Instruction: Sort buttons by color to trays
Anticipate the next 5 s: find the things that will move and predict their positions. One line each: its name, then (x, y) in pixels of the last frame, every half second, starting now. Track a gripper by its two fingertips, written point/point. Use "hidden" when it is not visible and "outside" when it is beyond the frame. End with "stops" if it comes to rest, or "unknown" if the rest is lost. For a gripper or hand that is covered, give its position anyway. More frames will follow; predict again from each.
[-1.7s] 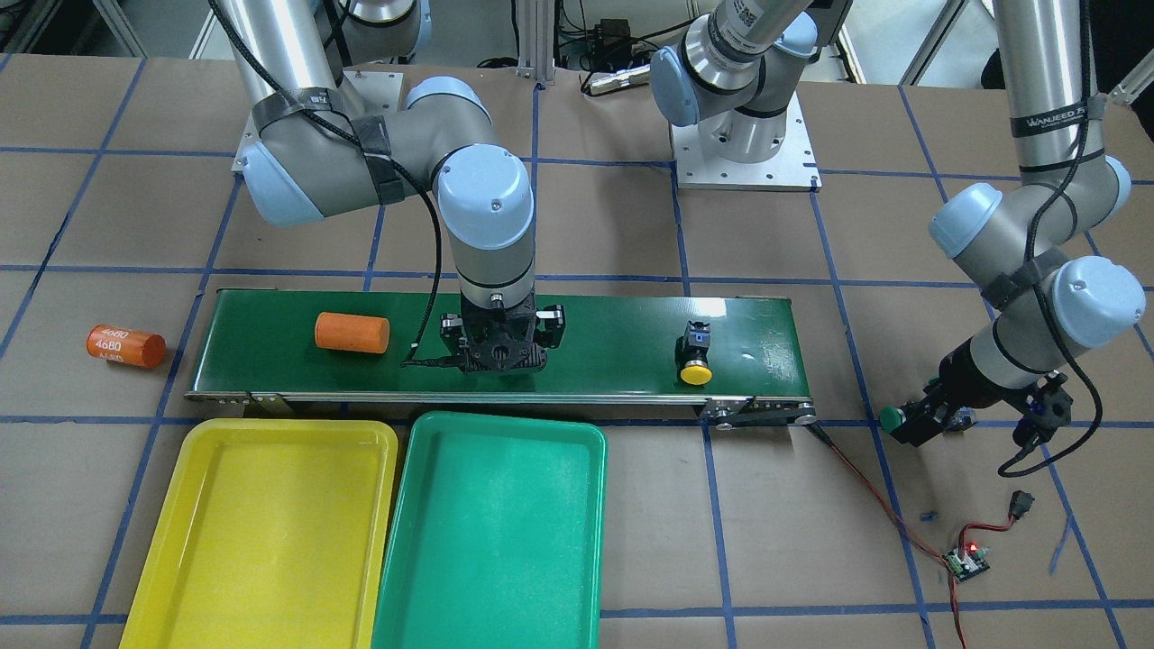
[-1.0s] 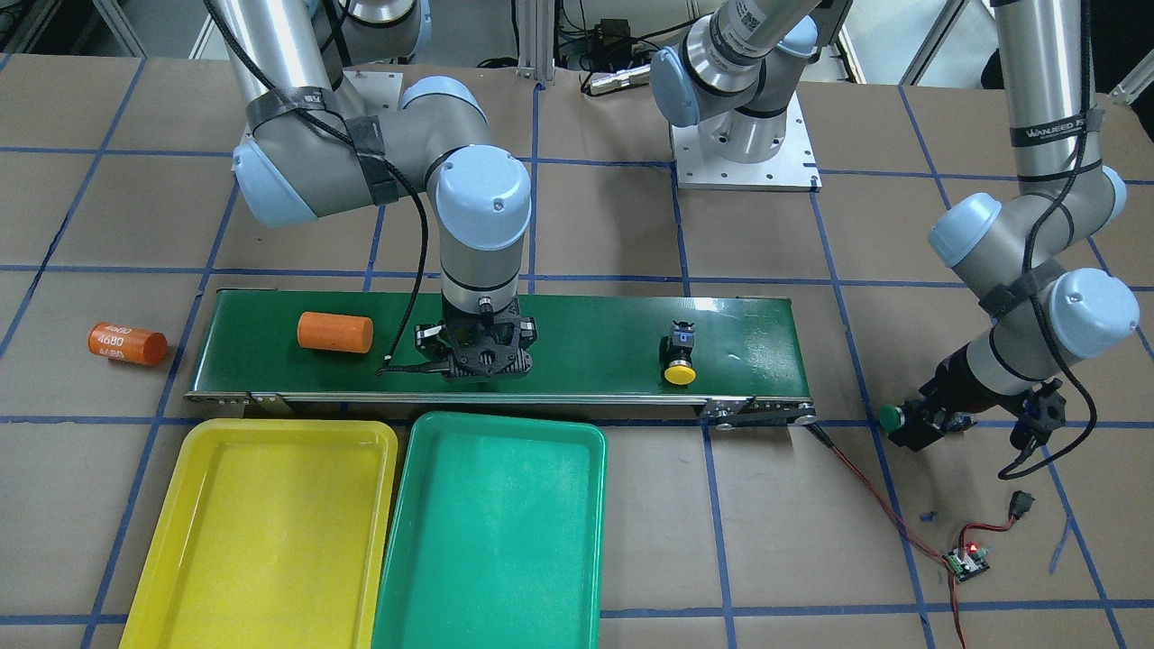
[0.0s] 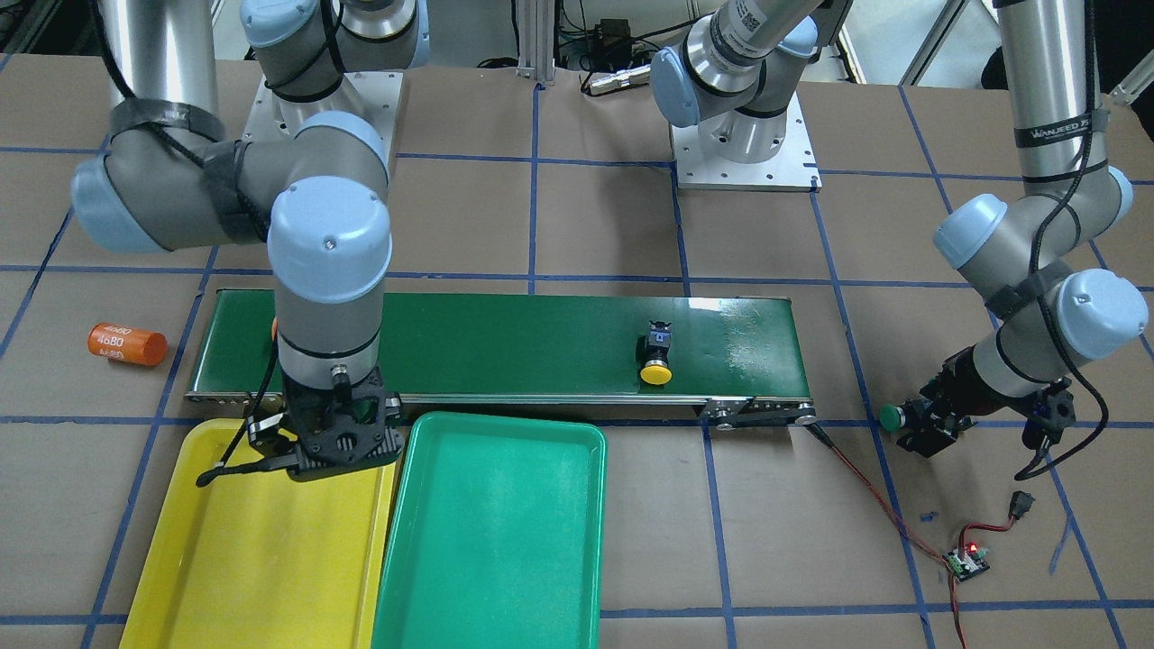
plain orange cylinder: (307, 332) hidden hidden hidden (258, 330) (245, 330) (231, 330) (216, 330) (201, 327) (187, 316) (182, 312)
yellow push button: hidden hidden (299, 541) (298, 526) stops
yellow push button: (656, 353) (644, 353) (632, 353) (620, 353) (607, 353) (593, 353) (580, 353) (566, 353) (553, 353) (539, 353) (527, 356)
green push button: (909, 424) (909, 424) (909, 424) (909, 424) (911, 421) (915, 416) (897, 404) (854, 385) (815, 368) (784, 359) (765, 355)
robot's left gripper: (922, 398)/(901, 445) (917, 396)/(899, 443) (921, 392)/(903, 440) (916, 392)/(898, 440) (911, 401)/(896, 436) (916, 410)/(904, 430) (934, 407)/(915, 421) (886, 395)/(857, 399) (812, 379)/(782, 375) (786, 364)/(758, 356) (795, 365)/(750, 351)
robot's right gripper: (347, 464)/(315, 471) (308, 528)/(278, 536) (343, 532)/(270, 551) (395, 506)/(311, 524) (503, 439)/(423, 448) (537, 358)/(460, 362) (556, 350)/(484, 345) (569, 355)/(499, 351) (567, 356)/(502, 351) (573, 355)/(511, 352) (552, 362)/(520, 360)

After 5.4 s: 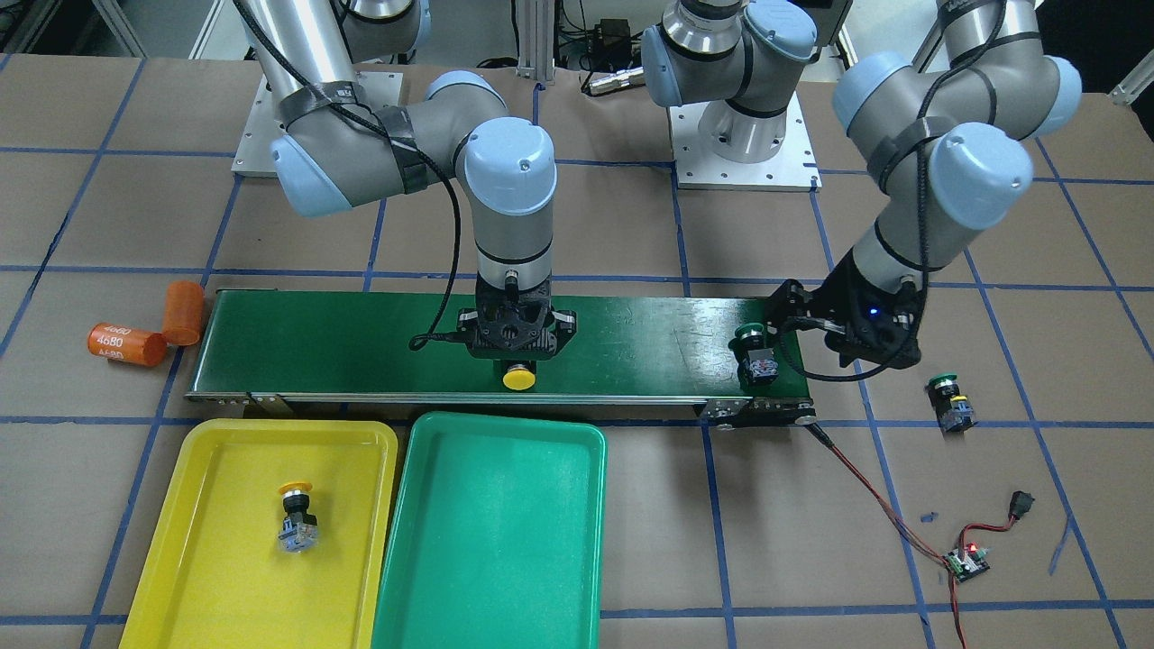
yellow push button: (519, 359) (397, 395) (275, 431) (206, 462) (164, 490) (199, 500) (234, 510) (245, 514) stops
green push button: (756, 355) (743, 355) (731, 355) (718, 355) (705, 355) (693, 355) (680, 355) (668, 355) (656, 355) (643, 355) (631, 354)
green push button: (950, 402) (950, 402) (950, 402) (950, 402) (950, 399) (947, 382) (944, 365) (890, 348) (811, 332) (790, 342) (774, 349)
robot's left gripper: (834, 362)/(769, 344) (960, 358)/(894, 351) (989, 390)/(929, 385) (999, 408)/(940, 405) (989, 416)/(934, 414) (966, 419)/(945, 418) (964, 400)/(940, 397) (907, 360)/(882, 355) (819, 350)/(795, 345) (799, 357)/(776, 352) (785, 367)/(763, 362)
robot's right gripper: (531, 368)/(507, 367) (490, 381)/(464, 382) (314, 432)/(283, 438) (182, 468)/(149, 477) (197, 497)/(166, 507) (236, 506)/(208, 515) (265, 495)/(204, 515) (252, 466)/(164, 492) (225, 364)/(124, 388) (217, 295)/(111, 317) (219, 290)/(111, 311)

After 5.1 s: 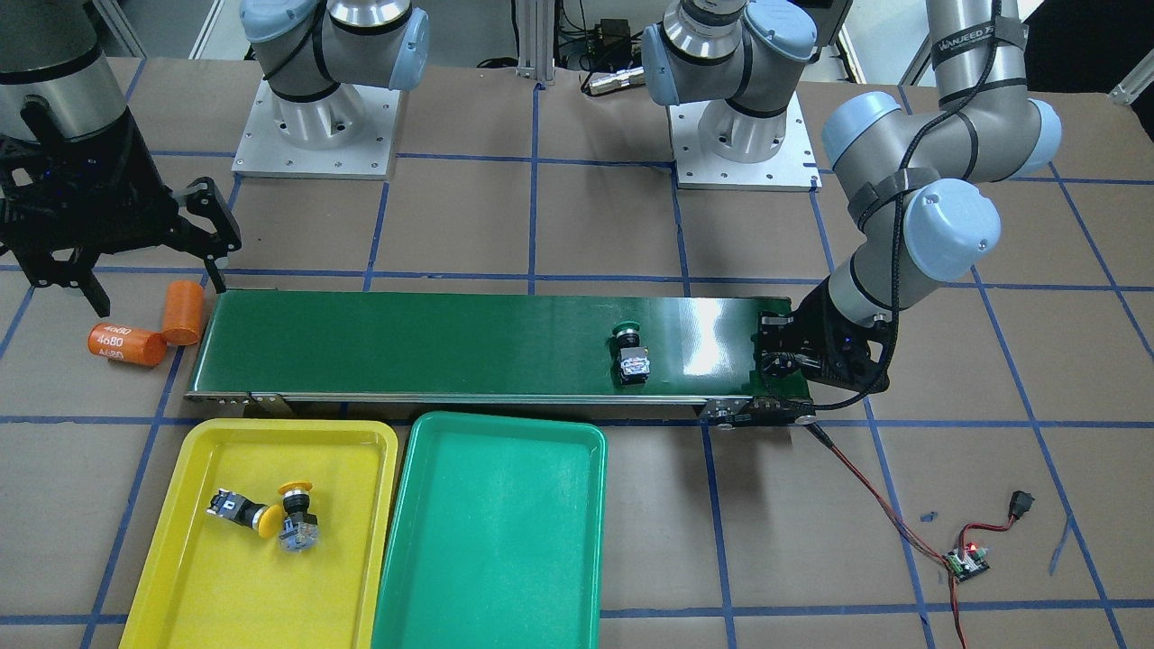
green push button: (629, 353) (618, 353) (607, 353) (594, 353) (582, 352) (569, 352) (557, 352) (545, 352) (531, 352) (517, 352) (494, 358)
green push button: (772, 350) (760, 351) (747, 352) (735, 352) (722, 352) (710, 352) (697, 352) (685, 352) (672, 352) (659, 352) (647, 352)
robot's left gripper: (784, 367)/(762, 362) (816, 350)/(753, 338) (851, 286)/(779, 279) (882, 217)/(805, 215) (834, 205)/(758, 200) (810, 199)/(736, 192) (830, 203)/(754, 198) (835, 213)/(758, 209) (821, 212)/(744, 206) stops
robot's right gripper: (218, 290)/(110, 311) (219, 277)/(112, 292) (257, 265)/(157, 271) (298, 262)/(202, 264) (386, 263)/(299, 260) (458, 295)/(376, 291) (533, 341)/(456, 339) (553, 365)/(485, 364) (557, 364)/(492, 364) (544, 359)/(484, 362) (520, 368)/(491, 370)

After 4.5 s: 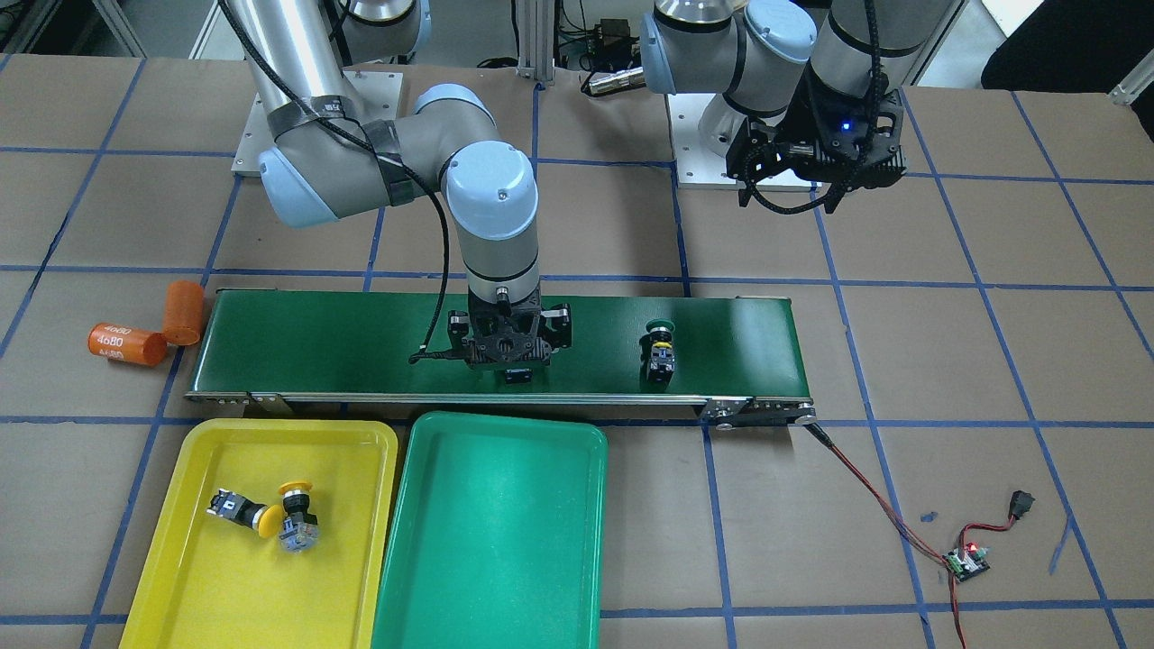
green push button: (516, 352) (492, 359) (468, 368) (433, 402) (417, 439) (426, 481) (436, 522) stops
green push button: (658, 352) (646, 352) (634, 352) (621, 352) (607, 351) (594, 351) (581, 350) (571, 344) (563, 340) (554, 336) (546, 332)
robot's right gripper: (544, 360)/(485, 363) (518, 369)/(489, 370) (484, 382)/(451, 384) (438, 404)/(402, 410) (440, 460)/(404, 467) (471, 504)/(430, 514) (519, 470)/(443, 486) (548, 383)/(479, 388) (574, 363)/(508, 362) (586, 365)/(518, 366) (571, 342)/(506, 342)

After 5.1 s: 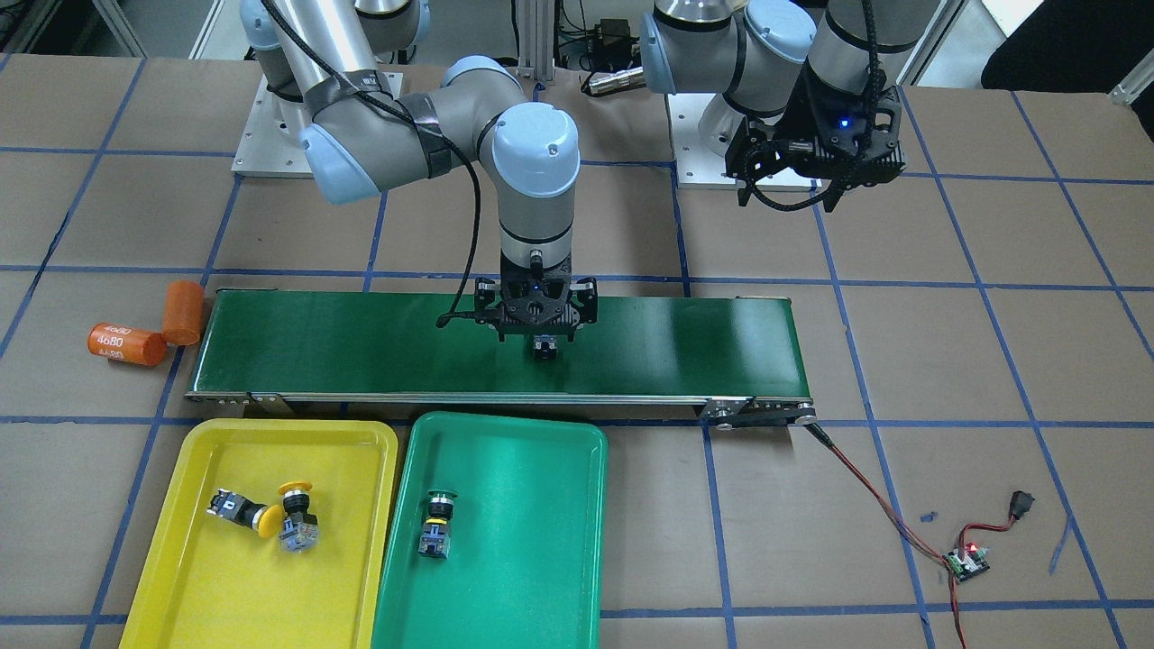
green push button: (545, 332) (536, 337) (528, 343) (512, 386) (494, 439) (487, 483) (506, 512) (512, 521) stops
robot's right gripper: (567, 336)/(503, 336) (537, 330)/(513, 330) (536, 339)/(513, 338) (540, 343)/(515, 343) (502, 390)/(474, 391) (493, 486)/(465, 491) (506, 507)/(445, 517) (479, 506)/(395, 517) (407, 418)/(313, 421) (361, 250)/(263, 248) (364, 177)/(270, 176)

